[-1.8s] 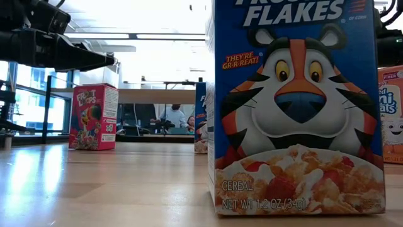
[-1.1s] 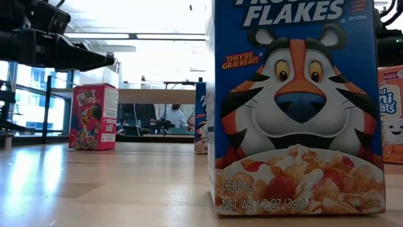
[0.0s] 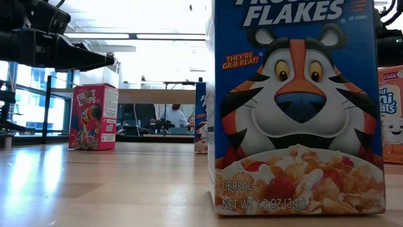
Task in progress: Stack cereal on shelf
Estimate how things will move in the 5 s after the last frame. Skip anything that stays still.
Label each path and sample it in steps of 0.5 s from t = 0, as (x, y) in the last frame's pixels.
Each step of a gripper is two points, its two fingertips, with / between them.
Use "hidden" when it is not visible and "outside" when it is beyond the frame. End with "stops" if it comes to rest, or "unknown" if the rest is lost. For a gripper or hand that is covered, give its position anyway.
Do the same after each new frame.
robot's right gripper: (310, 61)/(309, 74) (311, 48)/(311, 58) (304, 28)/(308, 35) (275, 28)/(282, 31) (249, 53)/(257, 56) (240, 76)/(249, 79) (232, 91)/(244, 94) (232, 107)/(244, 109) (238, 116)/(249, 116) (241, 117)/(248, 117) (241, 116)/(248, 116)

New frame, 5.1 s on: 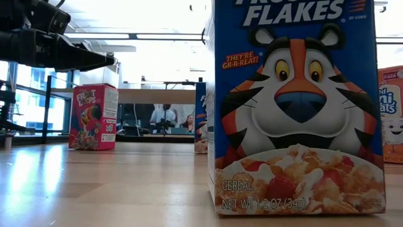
blue Frosted Flakes cereal box: hidden hidden hidden (210, 50) (202, 51) (193, 59) (188, 69) stops
robot's right gripper: (240, 112)/(246, 112) (235, 89)/(241, 89) (229, 65)/(234, 65) (220, 50)/(224, 49) (207, 45)/(211, 44) (200, 57)/(203, 57) (197, 67)/(199, 67) (197, 68)/(199, 68) (196, 71)/(198, 71) stops

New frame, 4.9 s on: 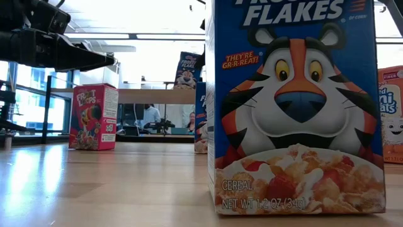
robot's right gripper: (195, 73)/(198, 72) (195, 72)/(197, 71) (195, 72)/(198, 71) (201, 67)/(205, 66) (201, 71)/(205, 72) (193, 78)/(198, 79) (189, 79)/(195, 80) (194, 83)/(200, 84) (182, 72)/(187, 73) (183, 72)/(190, 73) (185, 74)/(192, 74)

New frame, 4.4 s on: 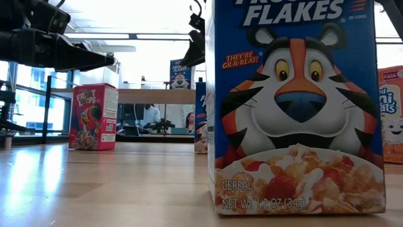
robot's right gripper: (182, 72)/(188, 73) (185, 73)/(191, 73) (187, 74)/(193, 74) (191, 58)/(196, 59) (208, 46)/(211, 52) (226, 36)/(229, 44) (270, 30)/(266, 39) (301, 36)/(293, 46) (312, 44)/(303, 54) (310, 59)/(303, 68) (310, 58)/(303, 67)

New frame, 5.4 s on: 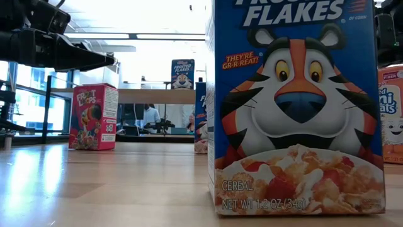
robot's left gripper: (114, 61)/(106, 59) (114, 60)/(106, 58) (117, 43)/(111, 34) (115, 27)/(112, 15) (90, 43)/(93, 28) (51, 37)/(56, 20) outside outside outside outside outside
robot's right gripper: (310, 60)/(303, 69) (310, 60)/(303, 69) (311, 61)/(303, 70) (311, 61)/(303, 70) (311, 62)/(303, 70) (311, 62)/(303, 70) (311, 63)/(303, 71) (311, 63)/(303, 71) (311, 66)/(304, 74) (312, 71)/(304, 79) (312, 73)/(305, 80)

